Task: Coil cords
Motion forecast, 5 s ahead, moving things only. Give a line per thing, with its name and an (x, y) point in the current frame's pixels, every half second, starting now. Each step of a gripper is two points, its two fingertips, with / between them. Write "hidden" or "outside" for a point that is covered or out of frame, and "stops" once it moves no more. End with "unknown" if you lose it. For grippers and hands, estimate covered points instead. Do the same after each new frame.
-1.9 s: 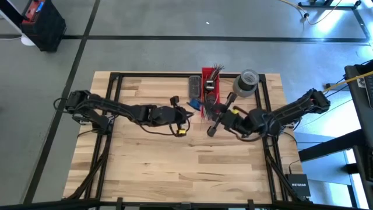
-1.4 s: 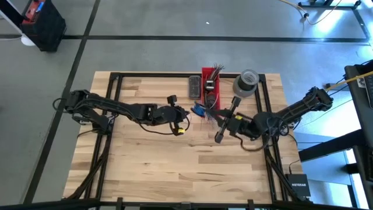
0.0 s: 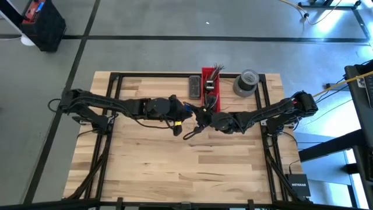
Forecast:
small blue component with thin wires: (187, 109) (190, 103) hidden (174, 128) (175, 128) (175, 128) (174, 128) (176, 127) (179, 128) (182, 130) (185, 131)
robot's left gripper: (192, 116)/(192, 116) (194, 118)/(194, 118) (193, 118)/(193, 118) (186, 117)/(187, 121) (168, 124)/(169, 129) (170, 124)/(171, 128) (170, 126)/(172, 130) (172, 127)/(172, 128) (172, 127)/(172, 128) (180, 123)/(180, 123) (181, 129)/(181, 129)
robot's right gripper: (190, 106)/(190, 106) (191, 103)/(191, 103) (195, 100)/(196, 100) (199, 110)/(201, 105) (196, 127)/(197, 121) (194, 127)/(195, 121) (195, 128)/(195, 121) (195, 128)/(195, 121) (196, 127)/(197, 121) (201, 118)/(202, 110) (195, 123)/(196, 116)

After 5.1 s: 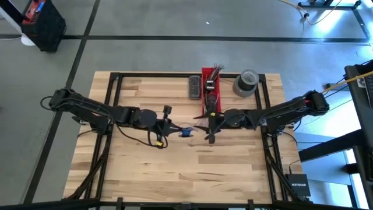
small blue component with thin wires: (186, 132) (186, 133) (186, 133) (187, 130) (192, 119) (195, 117) (194, 117) (194, 118) (195, 115) (197, 111) (198, 107)
robot's left gripper: (182, 130)/(182, 130) (181, 131)/(181, 131) (183, 131)/(183, 131) (183, 131)/(182, 132) (177, 120)/(177, 126) (183, 115)/(184, 120) (190, 107)/(191, 113) (191, 108)/(191, 108) (179, 105)/(179, 105) (160, 96)/(160, 96) (158, 96)/(158, 96)
robot's right gripper: (193, 125)/(194, 118) (193, 132)/(192, 125) (191, 130)/(191, 126) (191, 129)/(191, 129) (199, 115)/(199, 115) (200, 114)/(201, 114) (200, 114)/(201, 114) (200, 115)/(200, 115) (200, 116)/(200, 115) (201, 113)/(201, 113) (207, 105)/(207, 105)

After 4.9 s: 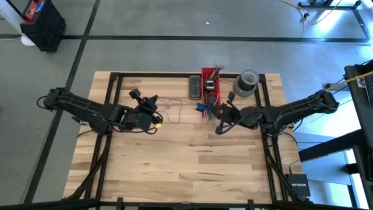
small blue component with thin wires: (199, 108) (196, 102) (190, 99) (187, 97) (186, 102) (186, 110) (186, 112) (183, 113) (182, 111) (182, 111) (182, 116)
robot's left gripper: (157, 95)/(157, 96) (167, 97)/(167, 97) (190, 107)/(190, 107) (200, 124)/(200, 124) (199, 131)/(199, 131) (193, 121)/(193, 121) (180, 115)/(180, 115) (165, 111)/(165, 111) (176, 109)/(176, 109) (173, 112)/(174, 117) (169, 109)/(170, 115)
robot's right gripper: (206, 106)/(207, 106) (204, 101)/(204, 101) (196, 97)/(196, 97) (193, 95)/(193, 95) (190, 101)/(190, 101) (189, 109)/(189, 109) (190, 109)/(190, 109) (188, 111)/(188, 111) (188, 107)/(188, 107) (187, 109)/(188, 109) (187, 112)/(187, 112)

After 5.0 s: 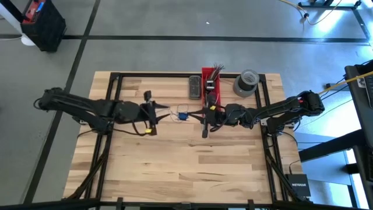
small blue component with thin wires: (182, 116) (183, 118) (183, 119) (181, 108) (184, 105) (185, 106) (182, 109) (182, 108) (185, 105) stops
robot's left gripper: (170, 109)/(171, 115) (179, 115)/(179, 119) (179, 117)/(179, 117) (175, 106)/(175, 106) (179, 104)/(179, 104) (179, 106)/(179, 106) (174, 109)/(174, 109) (173, 107)/(173, 107) (178, 104)/(178, 104) stops
robot's right gripper: (187, 113)/(187, 113) (186, 117)/(186, 117) (186, 117)/(187, 117) (200, 109)/(202, 103) (178, 116)/(180, 110) (173, 110)/(174, 107) (192, 102)/(192, 101) (196, 100)/(196, 100) (190, 110)/(190, 110) (179, 111)/(179, 111) (181, 112)/(183, 108)

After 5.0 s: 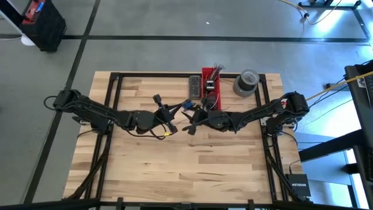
small blue component with thin wires: (188, 106) (188, 106) (188, 106) (187, 110) (187, 116) (187, 121) (188, 125) (188, 126) (189, 117) (191, 111) (192, 106)
robot's left gripper: (181, 104)/(181, 104) (181, 105)/(181, 105) (181, 105)/(181, 105) (183, 111)/(183, 111) (181, 113)/(181, 113) (183, 127)/(183, 127) (183, 125)/(183, 125) (183, 125)/(183, 125) (175, 115)/(176, 118) (173, 105)/(175, 109) (180, 101)/(182, 105)
robot's right gripper: (181, 112)/(183, 108) (188, 116)/(191, 109) (187, 120)/(187, 118) (185, 114)/(185, 114) (197, 113)/(199, 110) (199, 128)/(198, 120) (193, 127)/(192, 122) (192, 124)/(192, 123) (193, 115)/(193, 115) (201, 95)/(201, 95) (200, 96)/(200, 96)

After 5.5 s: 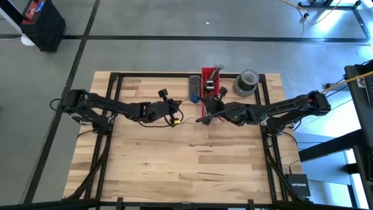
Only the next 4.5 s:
small blue component with thin wires: (194, 100) (191, 101) (193, 99) (193, 98) (193, 99) (191, 99) (181, 94) (184, 90) (185, 95) (185, 116)
robot's left gripper: (181, 102)/(181, 102) (182, 101)/(183, 102) (184, 107)/(185, 111) (183, 104)/(184, 107) (185, 102)/(186, 106) (186, 104)/(186, 104) (188, 105)/(188, 105) (190, 110)/(190, 110) (174, 109)/(175, 113) (176, 106)/(177, 111)
robot's right gripper: (200, 97)/(200, 97) (196, 98)/(196, 98) (198, 97)/(198, 97) (198, 96)/(198, 96) (198, 97)/(198, 96) (196, 97)/(196, 97) (186, 93)/(186, 93) (189, 89)/(189, 89) (192, 90)/(192, 90) (188, 113)/(188, 113)

